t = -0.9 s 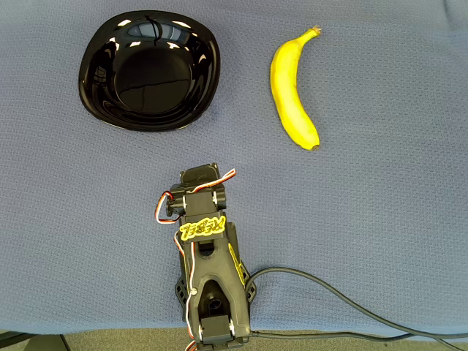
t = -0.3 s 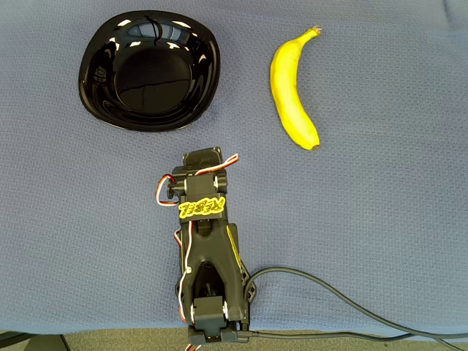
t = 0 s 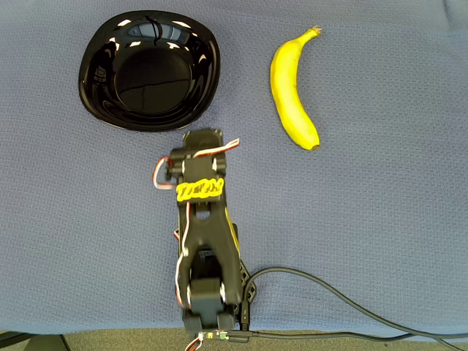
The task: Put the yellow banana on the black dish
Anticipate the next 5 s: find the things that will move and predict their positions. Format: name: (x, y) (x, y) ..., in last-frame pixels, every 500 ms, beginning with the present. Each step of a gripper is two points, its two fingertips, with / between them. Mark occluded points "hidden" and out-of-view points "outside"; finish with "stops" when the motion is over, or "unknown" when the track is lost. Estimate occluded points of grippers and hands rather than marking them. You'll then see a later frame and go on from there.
black robot gripper: (204, 148)/(205, 154) (220, 117)/(228, 116) (230, 97)/(271, 93) (255, 92)/(312, 96) (260, 81)/(316, 87) (258, 80)/(309, 87) (263, 81)/(311, 91) (270, 83)/(314, 94) (270, 84)/(305, 92) (271, 85)/(295, 91) (268, 81)/(294, 88)

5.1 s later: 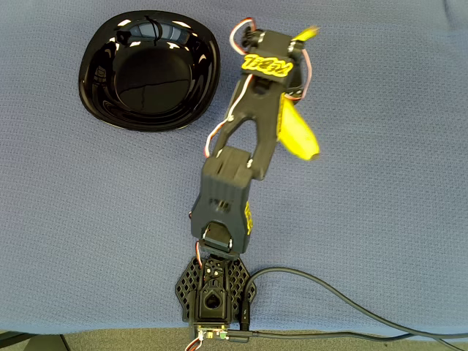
yellow banana: (284, 94) (223, 87) (183, 81) (169, 79) (151, 78) (149, 79) (143, 75) (132, 76) (136, 77) stops
black robot gripper: (268, 80)/(294, 87) (205, 80)/(232, 80) (165, 77)/(192, 73) (151, 77)/(177, 71) (133, 80)/(158, 72) (132, 81)/(156, 73) (127, 82)/(158, 72) (128, 81)/(160, 71) (158, 72)/(182, 65) (189, 64)/(200, 64) (209, 109)/(210, 116)

